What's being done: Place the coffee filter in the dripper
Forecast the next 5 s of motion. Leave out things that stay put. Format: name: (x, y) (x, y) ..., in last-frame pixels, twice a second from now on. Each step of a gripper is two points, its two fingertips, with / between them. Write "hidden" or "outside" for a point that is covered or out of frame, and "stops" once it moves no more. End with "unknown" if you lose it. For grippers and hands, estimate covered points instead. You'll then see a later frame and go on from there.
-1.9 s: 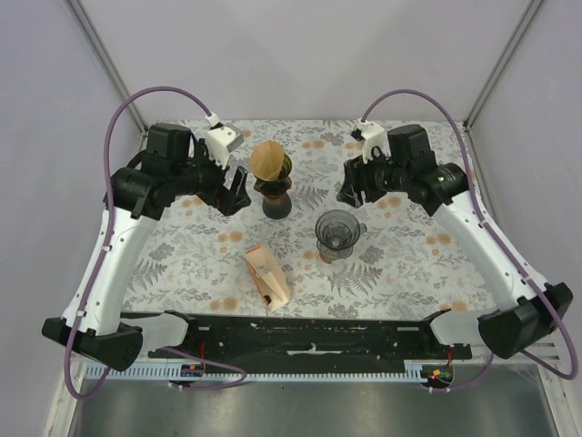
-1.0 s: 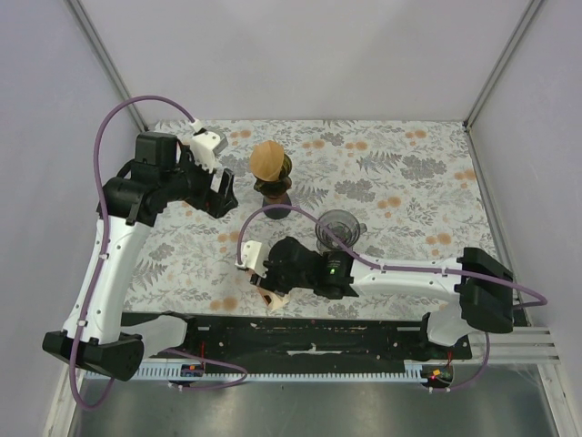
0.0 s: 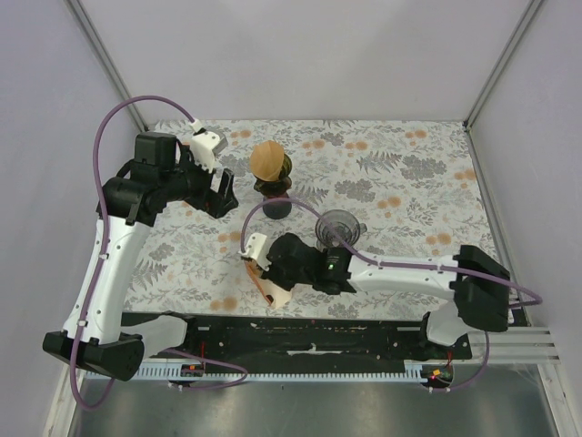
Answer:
brown paper coffee filter: hidden (286, 239) (277, 223) (276, 219) (242, 165) (217, 161) (208, 164) (212, 170) (217, 176) (221, 182) (226, 188)
left gripper: (237, 204)/(232, 173) (234, 208)/(216, 175) (248, 235)/(238, 201) (263, 230)/(259, 223) (225, 178)/(226, 172) (200, 166)/(197, 166) (191, 166)/(186, 167) (196, 173)/(191, 174) (200, 180)/(196, 180) (205, 187)/(201, 187) (210, 194)/(205, 193)
right gripper: (266, 278)/(260, 270) (292, 250)/(290, 246) (290, 228)/(290, 224) (287, 221)/(287, 219) (300, 210)/(318, 180) (278, 203)/(293, 174) (267, 200)/(279, 174) (266, 201)/(277, 177) (265, 201)/(274, 180) (264, 202)/(272, 184) (263, 203)/(270, 187)

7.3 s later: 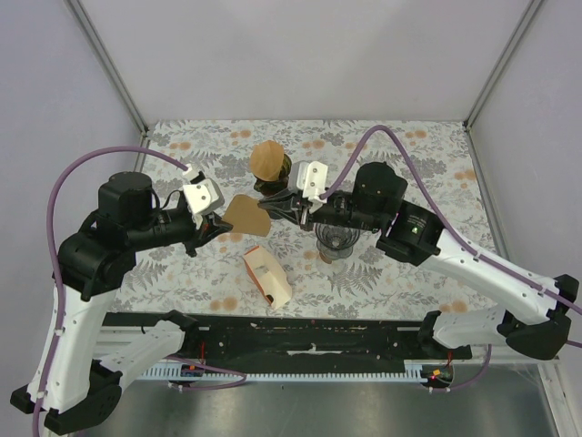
right gripper: (259, 207)/(259, 202) (258, 208)/(258, 204) (257, 209)/(257, 205) (256, 210)/(256, 207) (255, 211)/(255, 208) (256, 213)/(256, 209) (257, 215)/(257, 210) (258, 217)/(259, 211) (260, 219)/(260, 211) (261, 221)/(262, 212) (263, 223)/(264, 213)

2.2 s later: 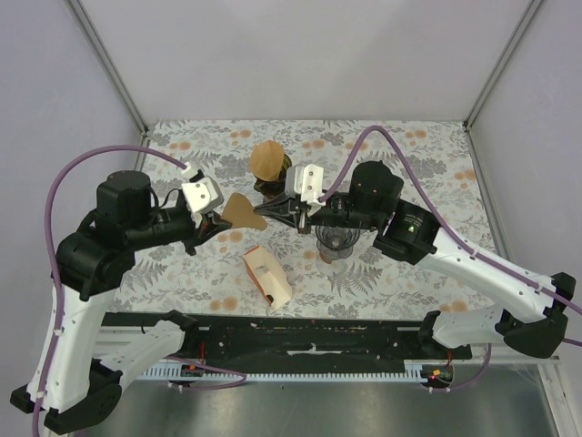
right gripper: (255, 211)/(255, 208) (256, 213)/(256, 209) (257, 216)/(258, 210) (259, 218)/(259, 211) (260, 220)/(261, 212) (262, 222)/(262, 212) (263, 224)/(264, 213) (265, 226)/(266, 214) (266, 228)/(267, 215) (268, 231)/(269, 215) (269, 233)/(270, 216)

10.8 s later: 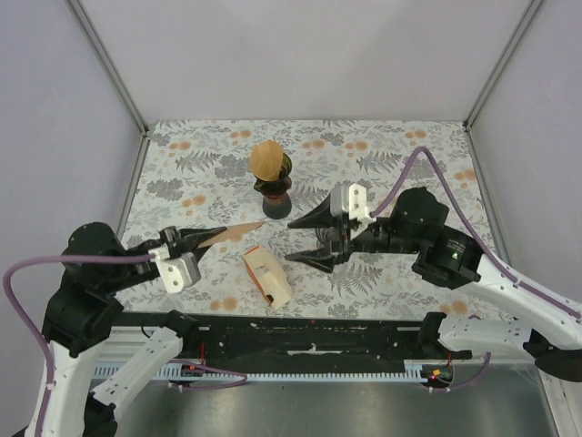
left gripper: (224, 231)/(226, 228) (225, 231)/(227, 227) (225, 230)/(228, 226) (226, 230)/(229, 226) (227, 230)/(230, 225) (228, 229)/(232, 225) (229, 229)/(233, 224) (230, 228)/(234, 223) stops
right gripper: (286, 258)/(288, 225) (283, 255)/(285, 225) (280, 253)/(282, 226) (277, 251)/(279, 226) (275, 248)/(276, 226) (272, 246)/(273, 227) (269, 243)/(271, 227) (267, 241)/(268, 227) (264, 239)/(265, 228) (261, 236)/(262, 228) (259, 234)/(259, 228)

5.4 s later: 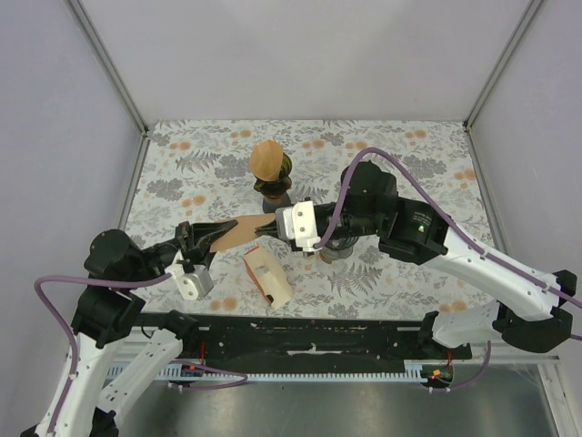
right gripper: (256, 232)/(256, 229) (258, 232)/(258, 228) (260, 232)/(259, 227) (261, 231)/(261, 227) (263, 231)/(263, 226) (264, 231)/(264, 226) (266, 231)/(266, 225) (268, 230)/(267, 224) (269, 230)/(269, 224) stops

